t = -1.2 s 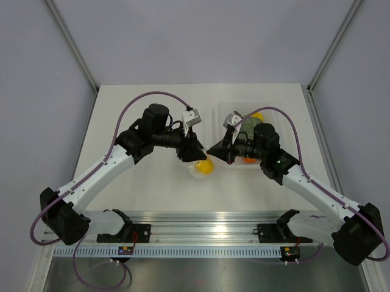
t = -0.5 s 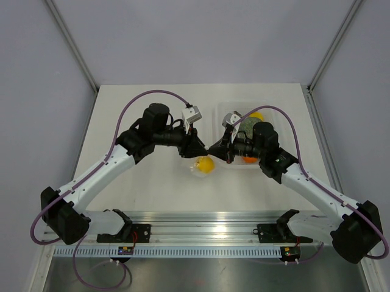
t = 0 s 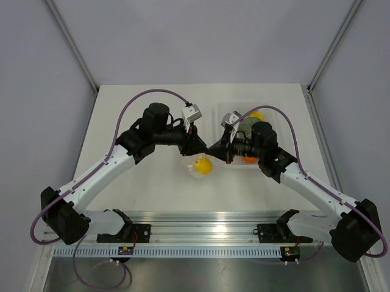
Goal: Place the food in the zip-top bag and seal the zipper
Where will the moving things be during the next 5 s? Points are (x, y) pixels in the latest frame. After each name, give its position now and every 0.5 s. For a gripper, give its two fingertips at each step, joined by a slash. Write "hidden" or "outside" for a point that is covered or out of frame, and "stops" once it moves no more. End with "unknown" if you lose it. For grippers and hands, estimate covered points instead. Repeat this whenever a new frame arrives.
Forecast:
yellow lemon: (204, 166) (207, 167) (208, 169) (211, 166) (213, 158) (209, 154) (204, 156) (174, 147) (175, 147) (164, 149) (165, 150)
clear zip-top bag: (200, 165) (200, 166) (202, 168) (206, 165) (210, 158) (206, 153) (201, 154) (173, 141) (174, 147) (163, 151) (165, 152)
robot's left gripper: (207, 147)/(208, 149) (207, 148)/(208, 149) (208, 149)/(208, 150) (208, 148)/(208, 149) (205, 150)/(205, 151) (191, 156)/(191, 157) (185, 156)/(186, 157) (168, 147)/(169, 148) (155, 135)/(173, 140) (137, 128)/(159, 130) (133, 137)/(156, 136)
robot's right gripper: (206, 151)/(206, 151) (205, 151)/(205, 151) (207, 152)/(207, 152) (210, 148)/(210, 148) (217, 135)/(217, 135) (220, 130)/(220, 130) (216, 131)/(216, 131) (191, 125)/(199, 117) (204, 118)/(221, 114) (244, 128)/(266, 132) (258, 136)/(280, 143)

